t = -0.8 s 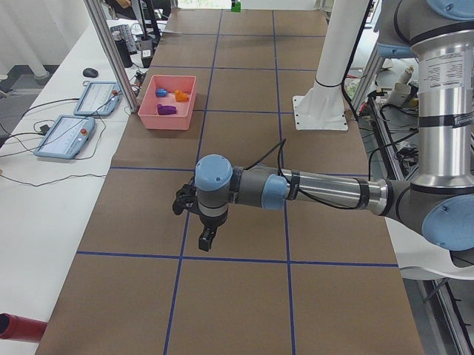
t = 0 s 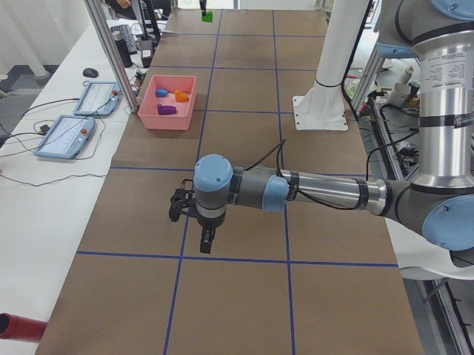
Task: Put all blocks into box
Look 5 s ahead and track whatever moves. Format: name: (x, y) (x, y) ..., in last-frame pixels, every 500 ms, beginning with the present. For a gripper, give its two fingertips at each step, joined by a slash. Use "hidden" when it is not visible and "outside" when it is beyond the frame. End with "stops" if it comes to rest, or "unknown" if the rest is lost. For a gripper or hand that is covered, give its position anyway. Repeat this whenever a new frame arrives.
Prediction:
green block: (207, 16) (190, 32) (181, 56) (178, 77) (180, 95) (181, 109) stops
robot's left gripper: (207, 248)/(213, 222) (205, 247)/(211, 221) (205, 247)/(211, 221) (205, 247)/(211, 220) (205, 247)/(211, 221) (205, 248)/(211, 222) (205, 249)/(211, 223) (210, 259)/(215, 233) stops
robot's right gripper: (205, 16)/(206, 14) (186, 32)/(187, 29) (176, 56)/(179, 53) (173, 79)/(175, 76) (177, 92)/(180, 89) (176, 95)/(182, 88) (172, 85)/(179, 77) (181, 61)/(185, 53) (196, 40)/(196, 32) (216, 19)/(215, 12) (227, 11)/(225, 4)

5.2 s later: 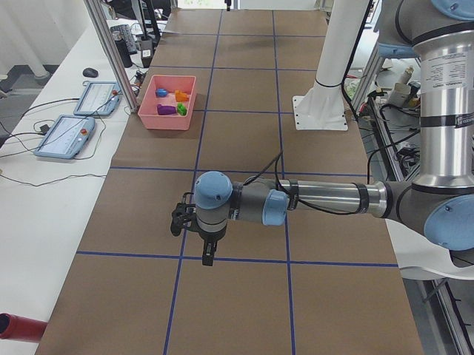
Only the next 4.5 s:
robot's right gripper: (230, 12)/(227, 4) (243, 13)/(241, 6) (244, 11)/(242, 4) stops

